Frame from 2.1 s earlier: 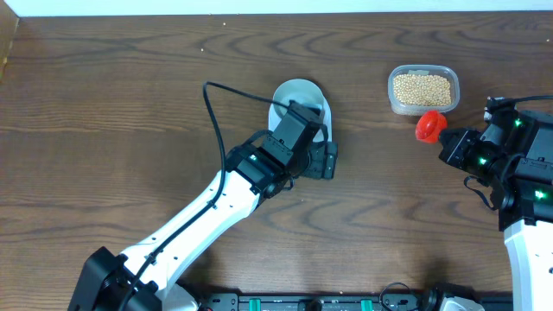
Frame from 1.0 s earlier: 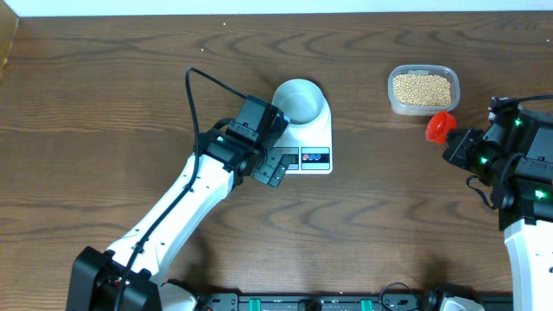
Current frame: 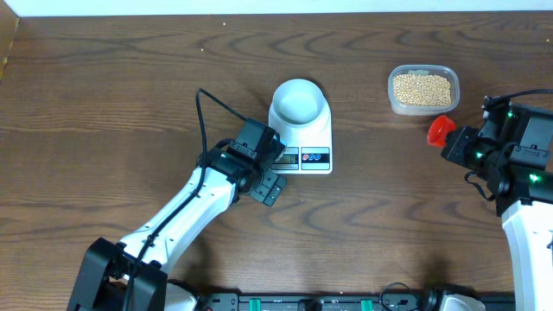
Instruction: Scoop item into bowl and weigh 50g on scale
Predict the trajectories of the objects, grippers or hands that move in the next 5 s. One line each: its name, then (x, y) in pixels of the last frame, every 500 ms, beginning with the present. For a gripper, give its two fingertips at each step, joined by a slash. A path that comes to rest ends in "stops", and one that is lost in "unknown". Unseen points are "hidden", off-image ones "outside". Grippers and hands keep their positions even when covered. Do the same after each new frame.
red measuring scoop: (443, 132) (444, 132) (444, 132) (444, 132) (442, 134) (441, 135) (441, 131) (449, 109) (456, 86) (441, 89) (431, 89)
robot's left gripper: (247, 167)/(276, 187) (249, 162)/(278, 184) (247, 150)/(278, 173) (245, 143)/(278, 167) (240, 151)/(277, 176) (242, 148)/(278, 173) stops
robot's right gripper: (450, 135)/(450, 135) (450, 135)/(450, 135) (450, 135)/(450, 135) (450, 135)/(450, 135) (450, 136)/(450, 136) (449, 138)/(449, 138) (445, 136)/(445, 136) (465, 82)/(465, 82) (464, 83)/(464, 83) (445, 89)/(445, 89) (428, 89)/(428, 89)

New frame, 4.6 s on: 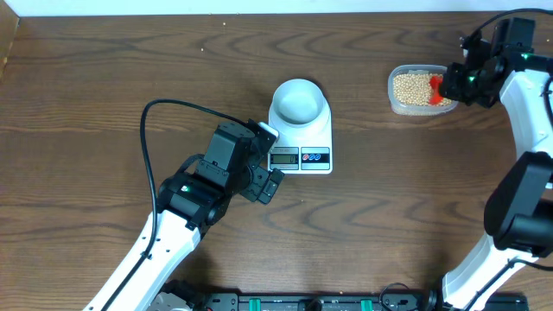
red measuring scoop: (438, 90) (430, 89) (424, 89) (423, 89) (427, 87) (432, 87) (437, 87) (435, 84) (400, 84) (368, 87) (335, 89)
robot's right gripper: (440, 88)/(440, 88) (428, 89)/(428, 89) (433, 91)/(433, 91) (428, 91)/(428, 91) (441, 90)/(441, 90) (445, 90)/(445, 90) (455, 99)/(455, 99) (459, 95)/(459, 95) (419, 92)/(419, 92) (388, 92)/(388, 92) (353, 92)/(353, 92)

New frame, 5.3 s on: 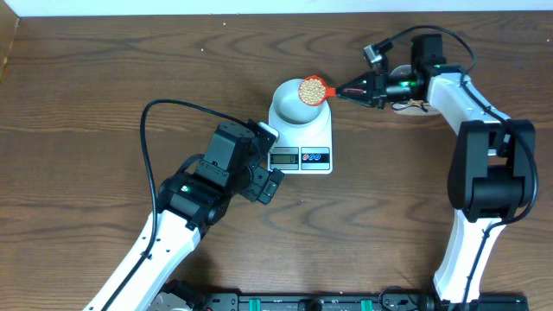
red measuring scoop: (316, 91) (298, 95) (301, 96) (303, 96) (305, 97) (303, 96) (301, 94) stops
robot's right gripper: (335, 92)/(335, 92) (315, 95)/(315, 95) (318, 96)/(318, 96) (321, 99)/(321, 99) (316, 97)/(316, 97) (311, 100)/(311, 100) (311, 97)/(311, 97) (319, 92)/(319, 92) (319, 94)/(319, 94) (320, 92)/(320, 92) (315, 95)/(315, 95)

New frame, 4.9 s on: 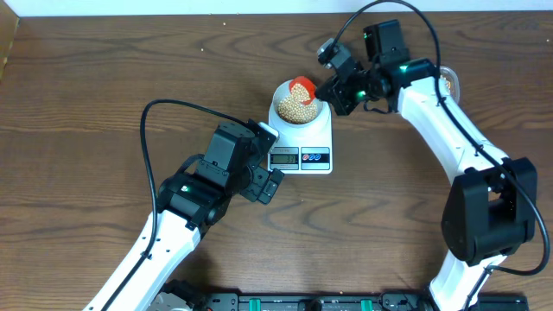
red measuring scoop: (303, 90) (303, 92) (306, 88) (305, 87) (299, 91) (299, 92) (298, 92) (298, 92) (298, 92) (297, 91) (305, 78)

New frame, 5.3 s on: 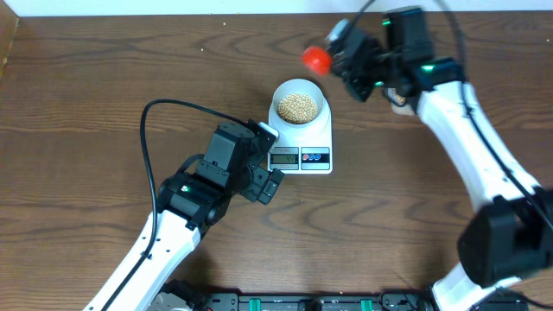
red measuring scoop: (319, 60) (390, 56) (410, 76) (412, 86) (426, 81) (444, 77) (444, 80) (435, 82) (427, 85) (423, 82) (420, 75)
robot's right gripper: (335, 68)/(335, 68) (403, 65)/(403, 65) (421, 82)/(421, 82) (421, 94)/(421, 94) (436, 85)/(436, 85) (453, 82)/(453, 82) (452, 86)/(452, 86) (436, 86)/(436, 86) (424, 89)/(424, 89) (453, 89)/(453, 89) (454, 81)/(454, 81)

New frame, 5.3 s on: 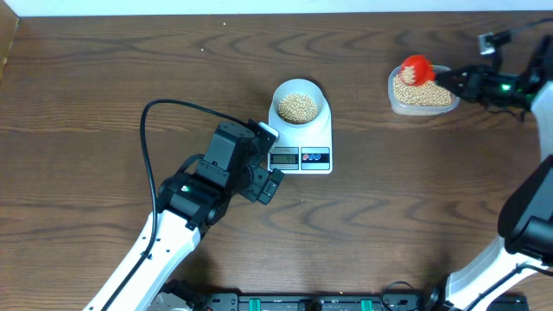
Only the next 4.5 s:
red measuring scoop: (419, 72) (347, 74) (316, 85) (306, 85) (301, 90) (300, 92) (299, 91) (299, 92) (296, 93) (293, 94)
robot's right gripper: (432, 78)/(432, 78) (361, 78)/(361, 78) (328, 88)/(328, 88) (317, 88)/(317, 88) (311, 93)/(311, 93) (312, 95)/(312, 95) (312, 95)/(312, 95) (312, 95)/(312, 95) (309, 97)/(309, 97) (307, 99)/(307, 99)

